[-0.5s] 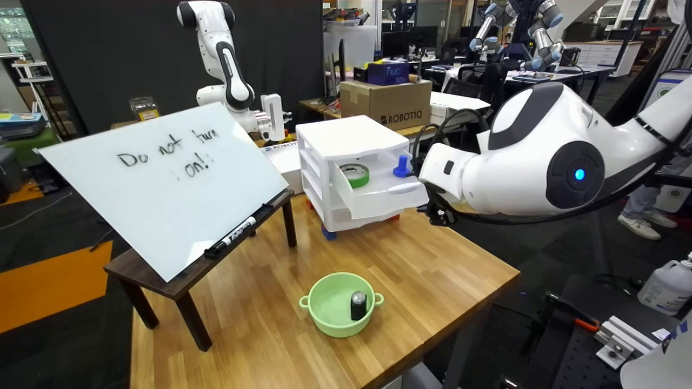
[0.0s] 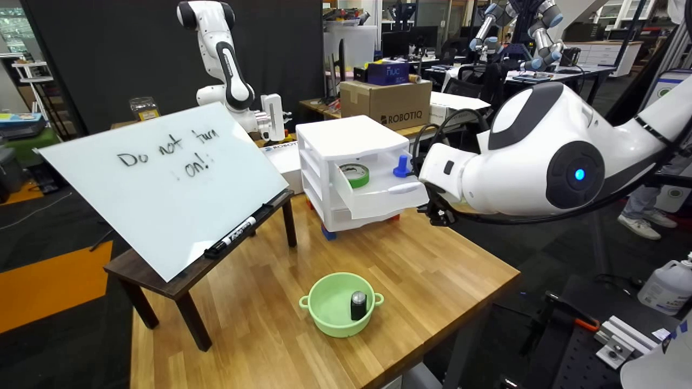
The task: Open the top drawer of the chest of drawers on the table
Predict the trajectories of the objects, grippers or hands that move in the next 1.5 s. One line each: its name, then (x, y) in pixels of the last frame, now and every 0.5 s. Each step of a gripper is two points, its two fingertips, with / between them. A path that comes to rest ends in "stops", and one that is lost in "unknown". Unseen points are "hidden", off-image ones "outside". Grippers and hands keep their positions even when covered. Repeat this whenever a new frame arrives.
gripper: (409, 177)/(421, 209) (404, 178)/(417, 217) (402, 187)/(416, 228) (407, 223)/(422, 263)

